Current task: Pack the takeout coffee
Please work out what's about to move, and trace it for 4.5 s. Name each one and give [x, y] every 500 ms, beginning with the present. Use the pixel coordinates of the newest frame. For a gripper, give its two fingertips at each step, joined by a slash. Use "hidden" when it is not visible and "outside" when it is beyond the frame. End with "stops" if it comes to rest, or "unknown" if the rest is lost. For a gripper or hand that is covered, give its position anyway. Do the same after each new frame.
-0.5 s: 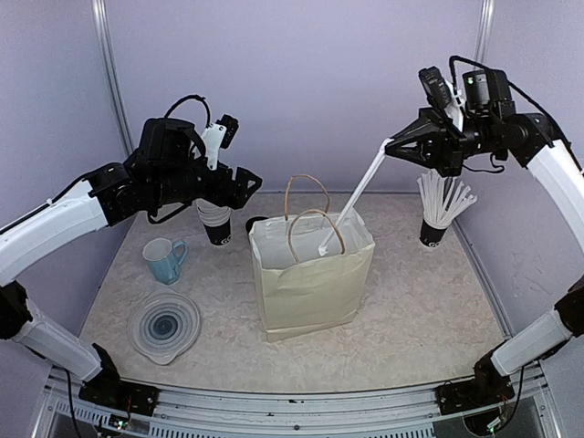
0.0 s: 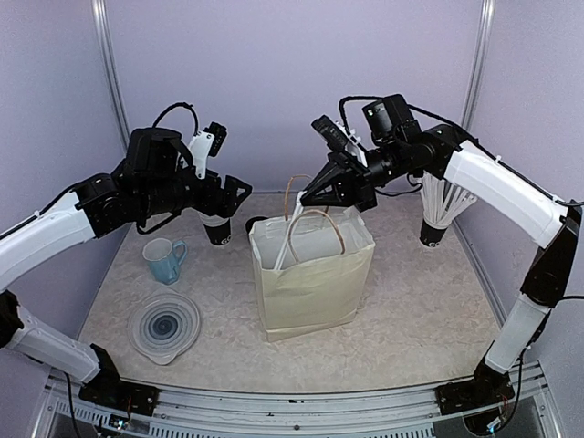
white paper-wrapped straw: [286, 245] [291, 262] [296, 280] [297, 287] stops
white paper-wrapped straw: [431, 207] [431, 207] [431, 207] [431, 207] [431, 200] [424, 174] [389, 161] [329, 197] hidden hidden
robot's left gripper: [217, 178]/[250, 189] [210, 176]/[247, 186] [210, 177]/[243, 184] [209, 183]/[241, 189] [211, 183]/[242, 189] [213, 182]/[243, 188] [215, 180]/[245, 185] [212, 179]/[242, 185] [201, 175]/[233, 180] [170, 173]/[209, 176]
robot's right gripper: [302, 201]/[302, 201] [351, 198]/[347, 184] [417, 187]/[425, 182] [416, 182]/[421, 180] [418, 178]/[419, 178] [440, 125]/[440, 125] [435, 113]/[435, 113] [370, 142]/[370, 142] [329, 185]/[321, 173] [408, 162]/[426, 150]

